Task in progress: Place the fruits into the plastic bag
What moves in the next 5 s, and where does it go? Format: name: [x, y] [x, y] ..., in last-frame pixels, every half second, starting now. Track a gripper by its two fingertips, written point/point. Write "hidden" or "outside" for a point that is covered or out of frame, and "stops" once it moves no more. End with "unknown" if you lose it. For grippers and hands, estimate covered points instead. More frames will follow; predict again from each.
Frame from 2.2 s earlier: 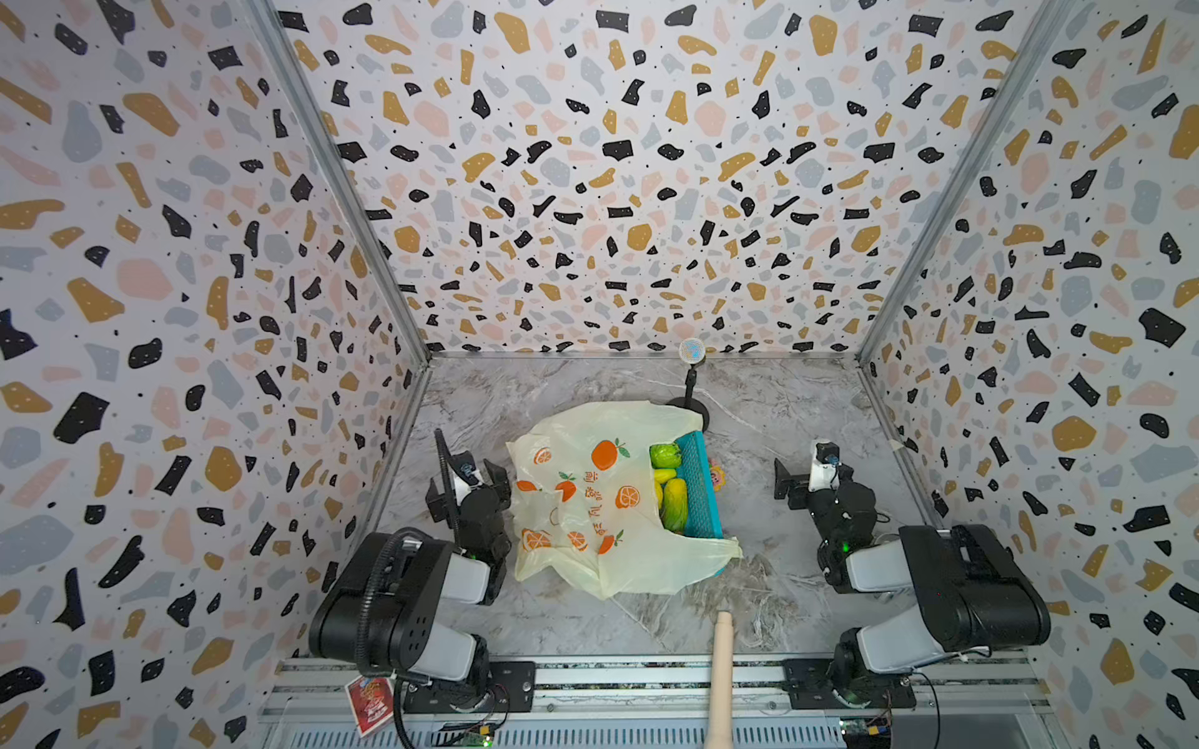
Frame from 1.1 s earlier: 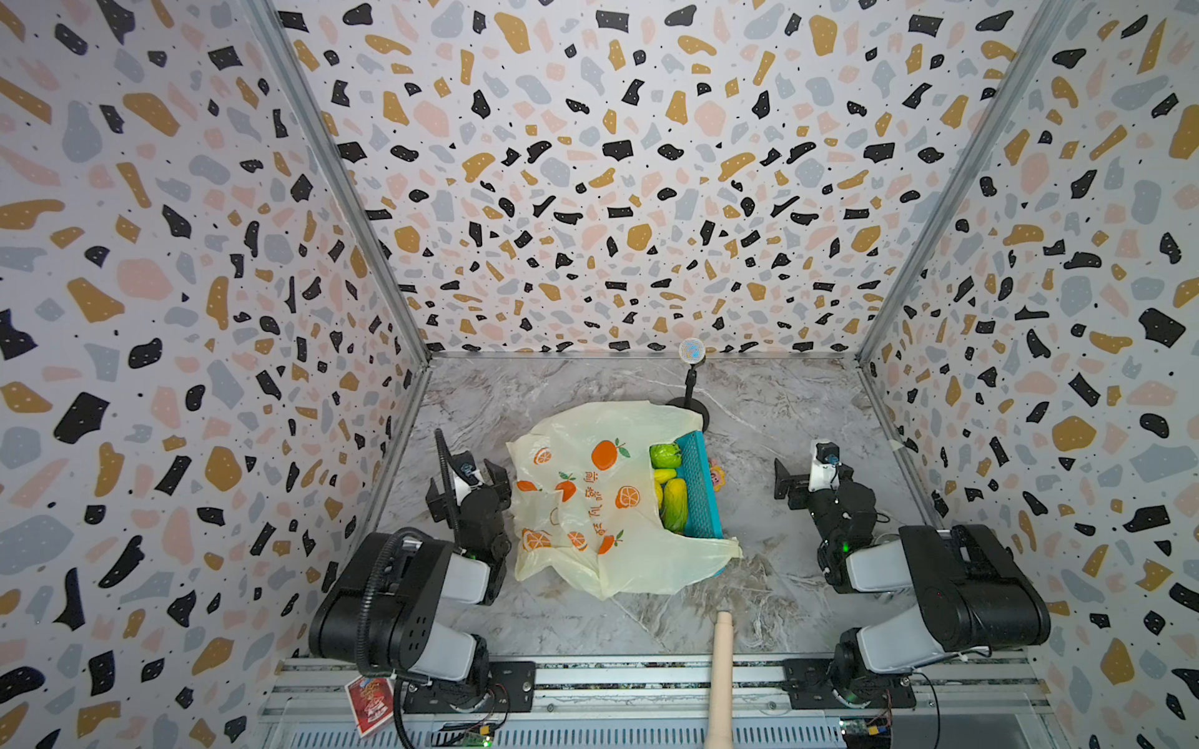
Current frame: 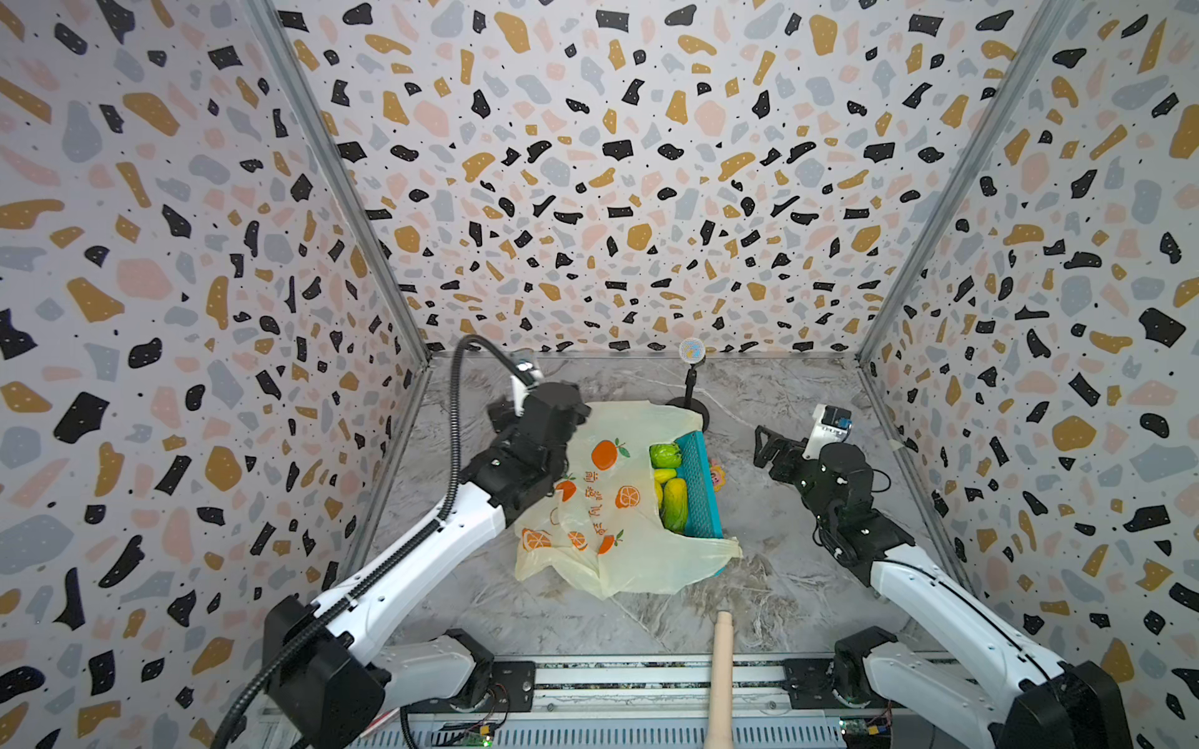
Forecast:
cream plastic bag with orange print: [603, 498] [603, 498] [603, 492] [603, 486] [596, 483] [588, 481] [579, 479] [579, 482] [579, 485] [578, 485] [569, 486]
orange fruit: hidden hidden hidden hidden hidden hidden hidden hidden [659, 477] [604, 462] [564, 468]
robot's left gripper: [507, 397]/[559, 384] [622, 475]/[659, 490] [637, 483]/[648, 487] [602, 427]/[602, 427] [576, 444]/[576, 444] [554, 436]/[554, 436] [544, 440]/[544, 440] [549, 437]/[549, 437] [551, 446]/[551, 446] [552, 442]/[552, 442] [545, 448]/[545, 448]
robot's right gripper: [761, 429]/[803, 442] [769, 443]/[815, 454] [768, 448]/[814, 458] [766, 436]/[808, 443] [706, 461]/[745, 453] [645, 496]/[679, 476] [638, 529]/[666, 508] [643, 534]/[659, 521] [653, 488]/[668, 478] [587, 471]/[599, 458] [532, 495]/[549, 472]

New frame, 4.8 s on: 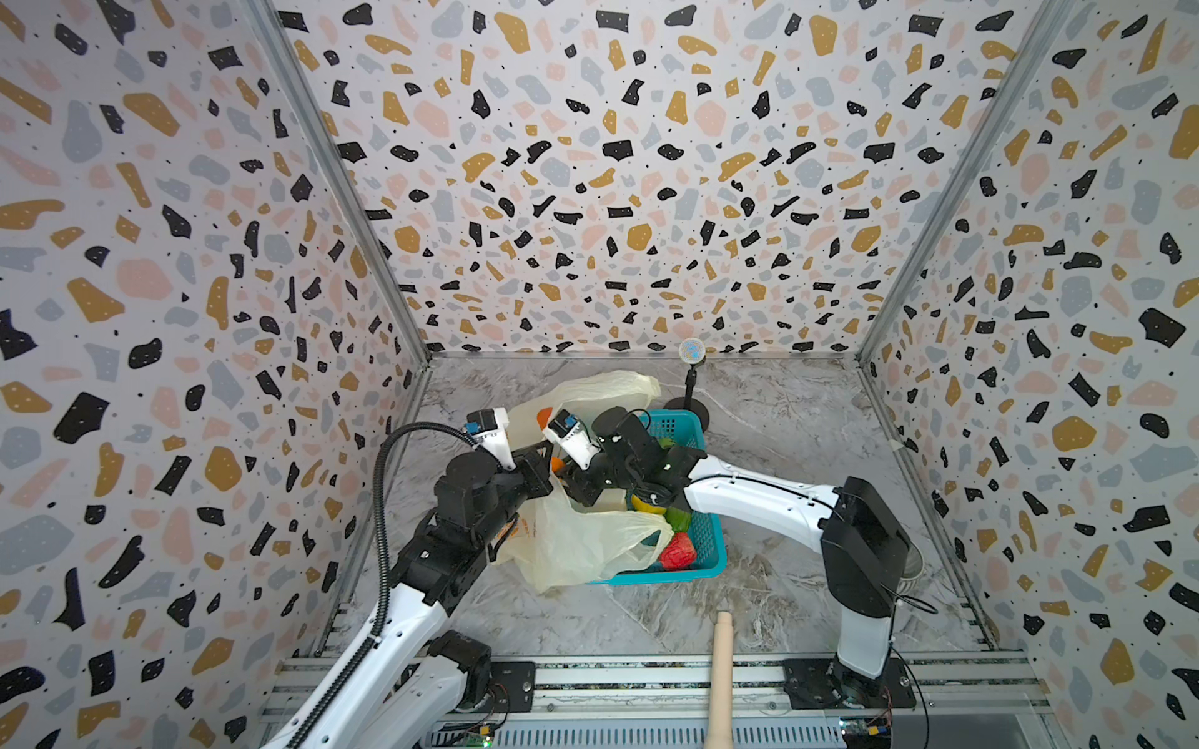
yellow lemon: [648, 502] [648, 502] [648, 502] [648, 502] [648, 504] [644, 502] [588, 476] hidden hidden hidden hidden
robot's right gripper: [545, 482]/[556, 469] [549, 500]/[574, 472] [629, 467]/[659, 448] [642, 492]/[670, 475] [633, 505]/[659, 490] [636, 499]/[653, 488] [581, 477]/[595, 463] [527, 507]/[547, 483] [589, 490]/[616, 470] [636, 485]/[665, 468] [598, 519]/[623, 501]

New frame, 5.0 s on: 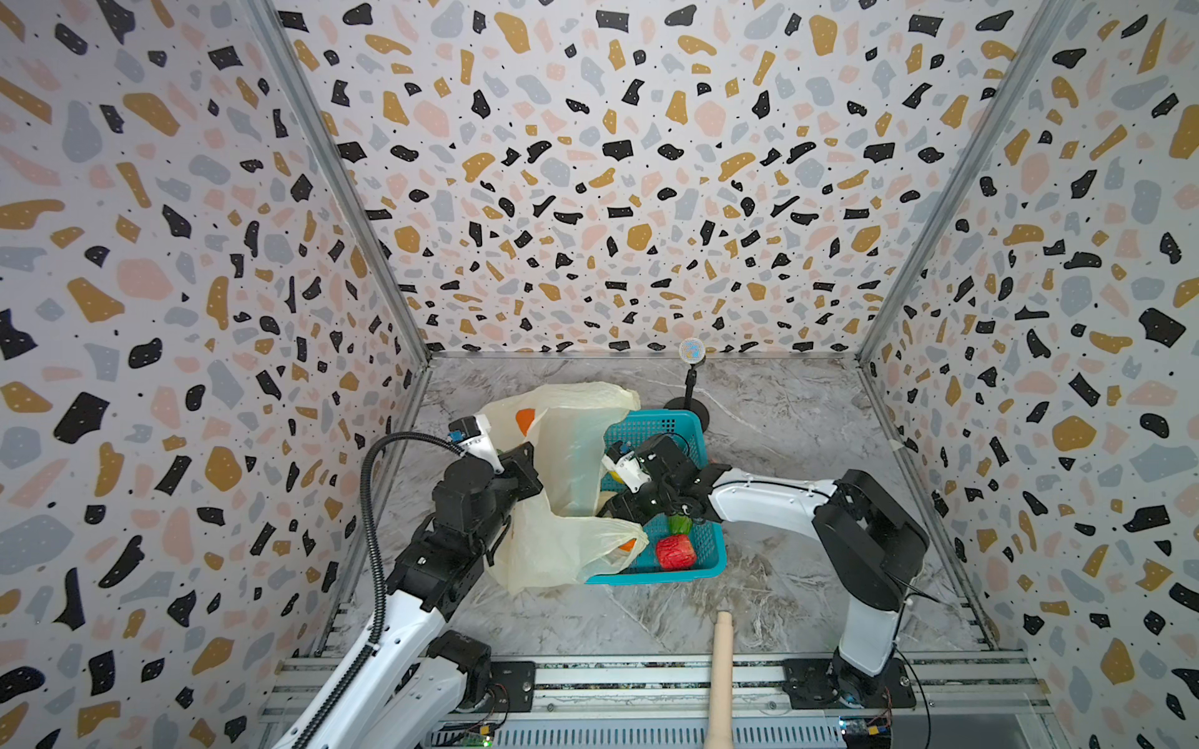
beige pear: [611, 509] [611, 509] [599, 463] hidden hidden hidden hidden hidden hidden hidden hidden
orange fruit: [622, 552] [622, 552] [622, 552] [622, 552] [622, 552] [622, 552] [622, 552] [628, 537] [592, 468] hidden hidden
robot's right gripper: [598, 519]/[623, 501] [598, 518]/[617, 505] [587, 473]/[606, 458] [529, 519]/[550, 495] [598, 485]/[623, 464] [631, 531]/[657, 510] [611, 556]/[636, 528] [619, 550]/[639, 529] [577, 487]/[599, 466] [519, 503]/[542, 476] [596, 486]/[624, 463]

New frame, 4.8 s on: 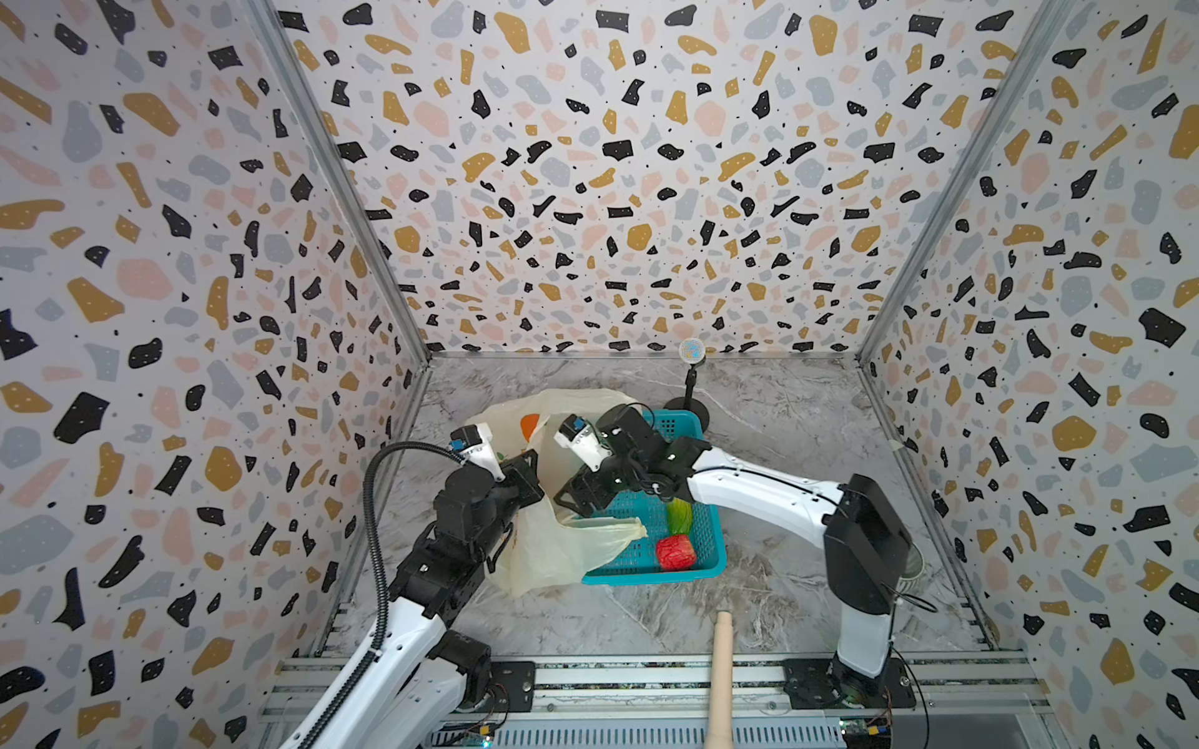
red fruit: [674, 551] [676, 552] [674, 553] [671, 548] [661, 532] [596, 508] [558, 503] stops
robot's right gripper: [556, 499]/[581, 473] [645, 512]/[678, 492] [654, 568]/[687, 543] [664, 573]/[686, 556] [638, 524]/[661, 507] [543, 478]/[563, 462] [542, 508]/[572, 485] [622, 469]/[659, 452] [653, 513]/[692, 496] [655, 525]/[693, 506] [653, 523]/[689, 504]

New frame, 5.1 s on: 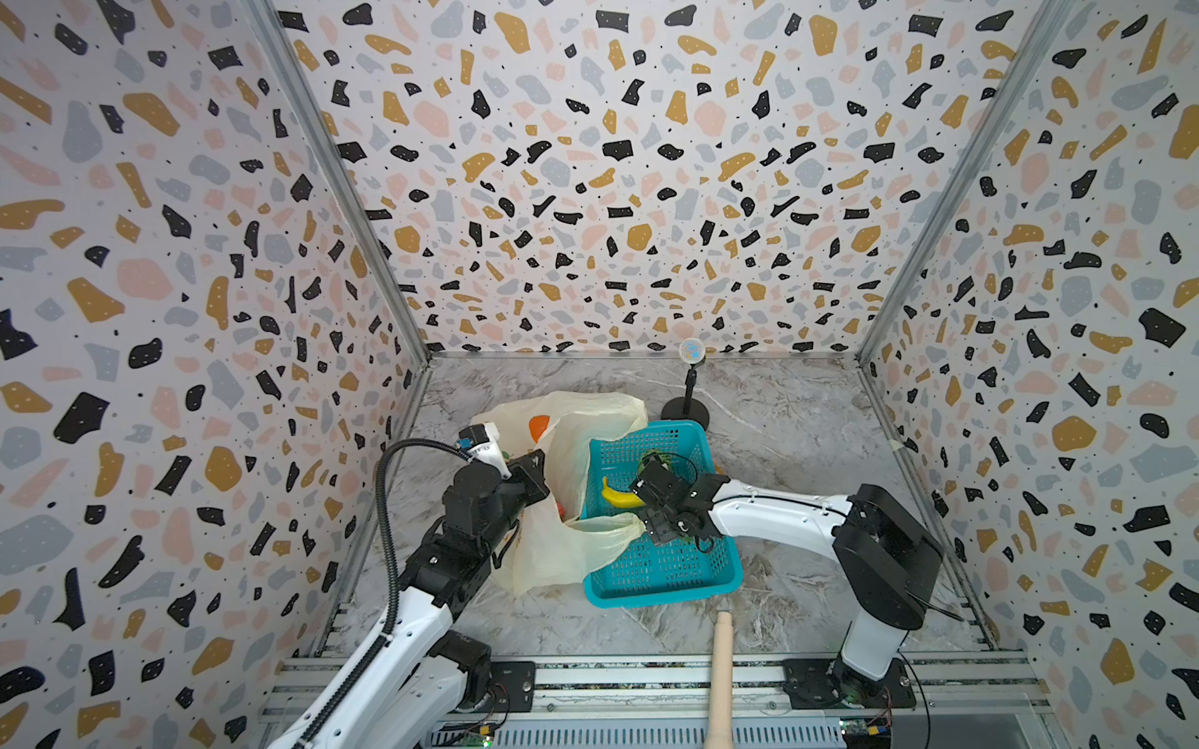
green-yellow mango: hidden [661, 530] [656, 510] [594, 471] hidden hidden hidden hidden hidden hidden hidden
round green fruit: [656, 466] [650, 466] [650, 465] hidden hidden hidden [652, 463] [653, 464] [659, 472] [631, 470] [551, 483]
robot's right gripper: [654, 523]/[690, 504] [645, 533]/[677, 515] [649, 522]/[666, 513] [578, 471]/[593, 460] [520, 495]/[543, 478] [553, 494]/[581, 472] [635, 464]/[671, 458] [629, 459]/[665, 452] [639, 472]/[658, 467] [622, 476]/[643, 464] [524, 500]/[553, 471]

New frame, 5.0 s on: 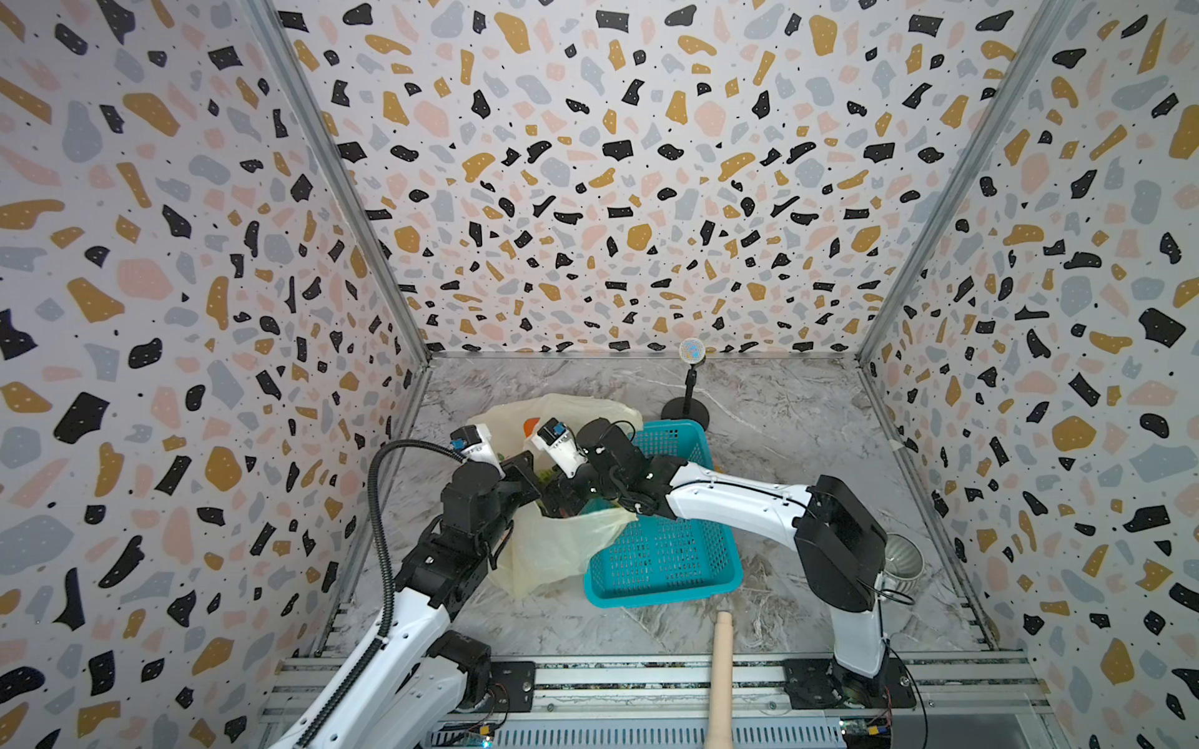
round green fruit: [551, 483] [560, 522] stops
yellow banana: hidden [639, 498] [639, 498] [634, 497] [630, 498] [628, 495] [635, 496] [637, 490] [642, 487] [607, 484] [566, 466]
robot's right gripper: [524, 500]/[553, 471] [582, 483]/[616, 455] [633, 476]/[670, 465] [620, 509]/[655, 497] [614, 533]/[650, 510] [627, 527]/[654, 510] [650, 493]/[656, 491] [632, 505]/[648, 498] [641, 506]/[647, 503] [611, 502]/[616, 497] [568, 479]/[573, 474]

